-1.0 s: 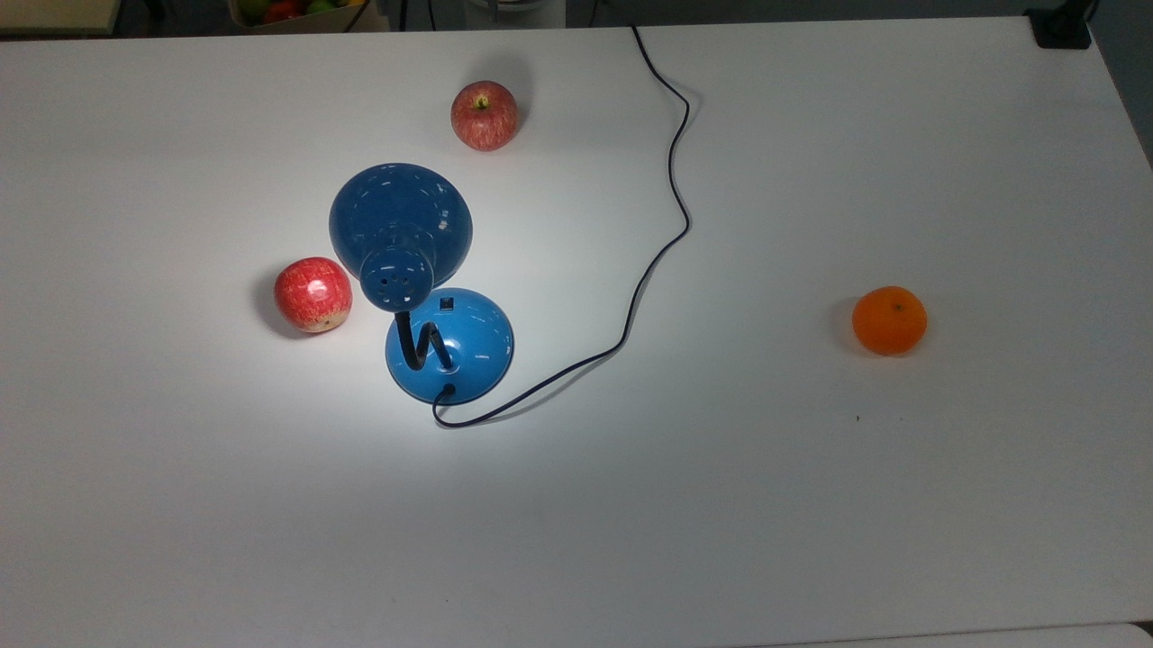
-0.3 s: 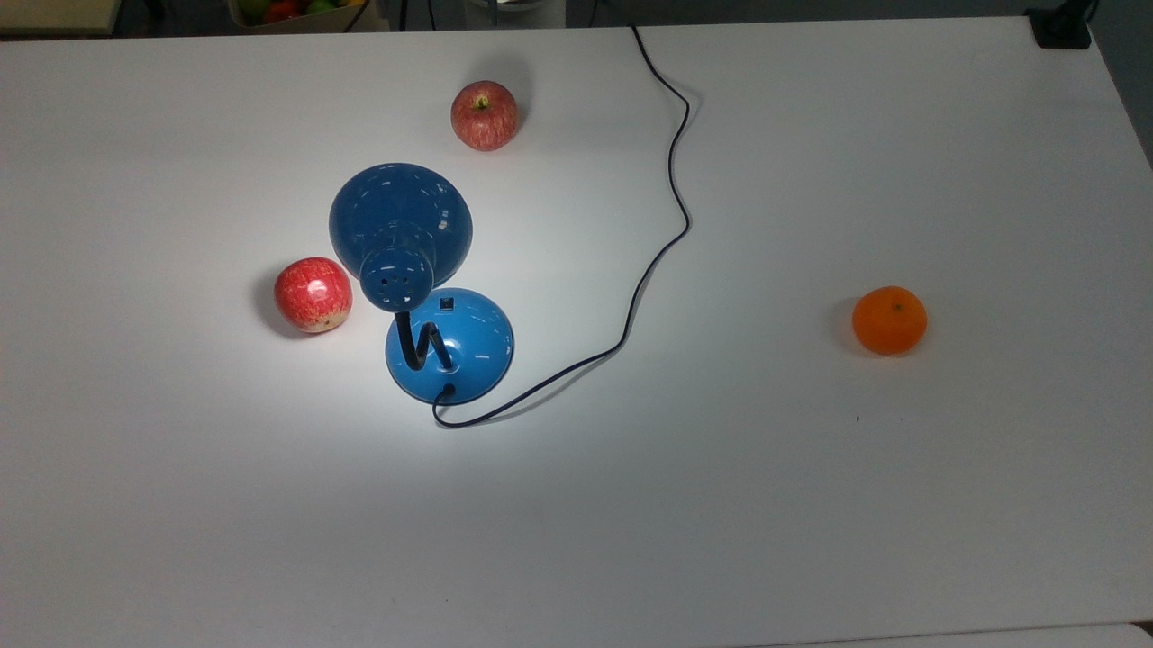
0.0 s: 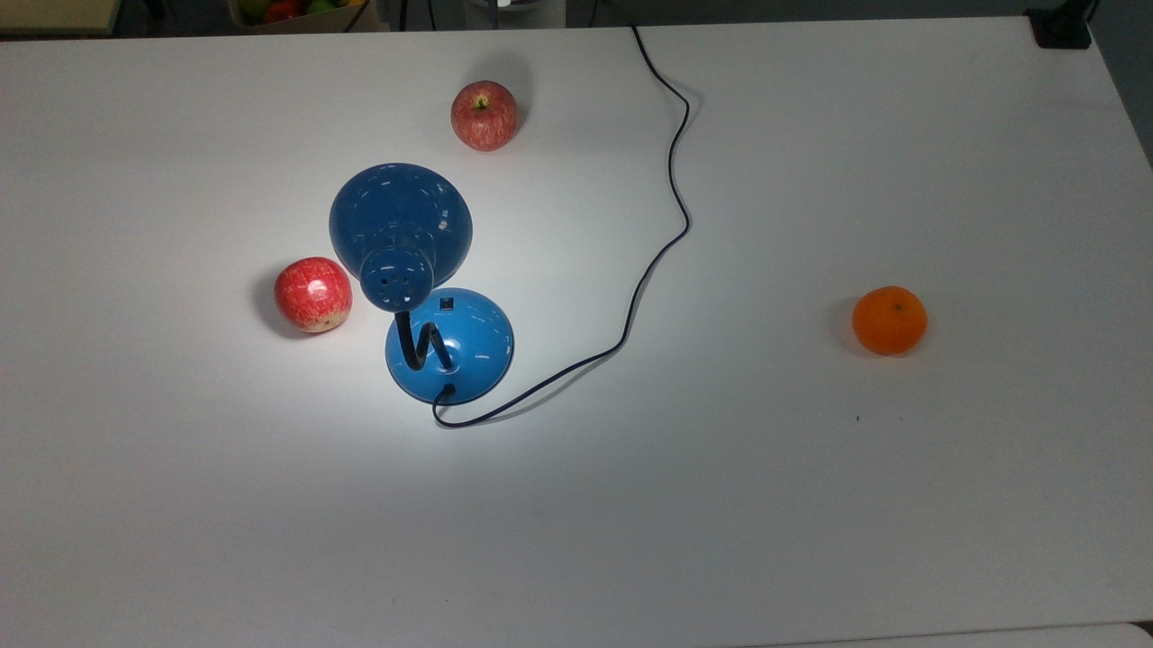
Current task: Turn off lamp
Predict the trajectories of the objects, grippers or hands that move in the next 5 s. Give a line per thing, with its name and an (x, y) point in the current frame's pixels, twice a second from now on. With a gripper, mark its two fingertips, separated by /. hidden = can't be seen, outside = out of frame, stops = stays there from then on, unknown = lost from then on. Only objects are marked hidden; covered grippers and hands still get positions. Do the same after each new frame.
robot gripper: outside (407, 32)/(474, 36) (434, 37)/(447, 38) (411, 71)/(420, 71) (420, 153)/(429, 153) (427, 229)/(436, 229) (434, 279)/(443, 279) (437, 297)/(446, 297) (439, 302)/(448, 302) (441, 295)/(450, 295) (432, 236)/(441, 236)

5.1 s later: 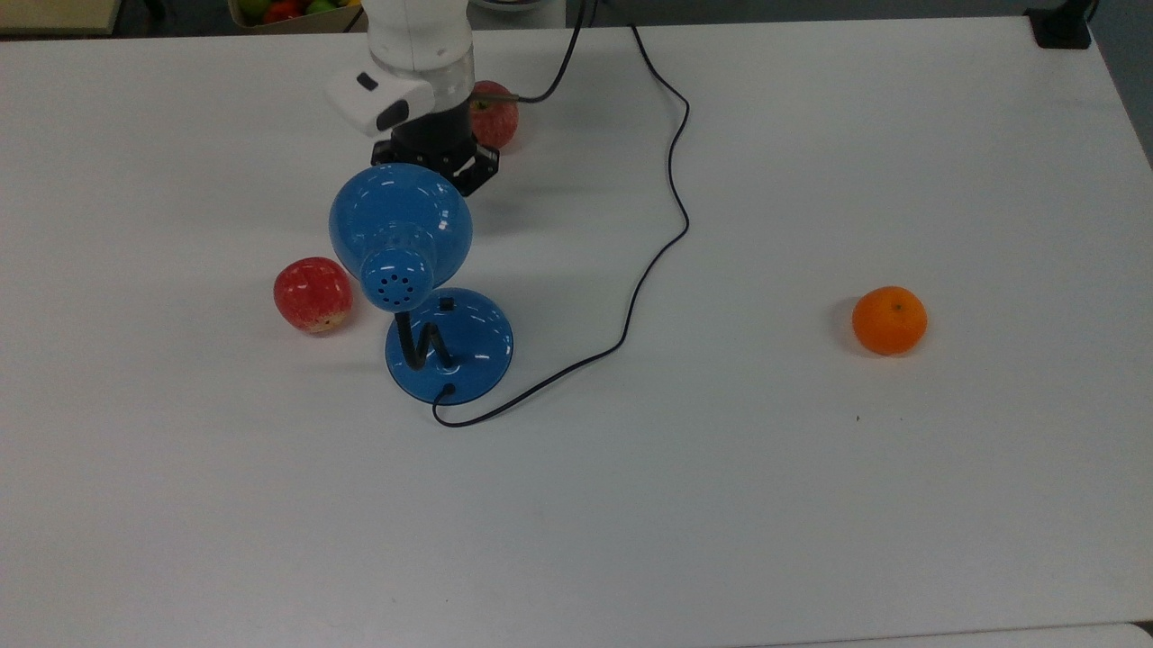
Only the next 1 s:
robot gripper: (431, 223)/(440, 223) (420, 111)/(429, 111) (438, 49)/(464, 50)

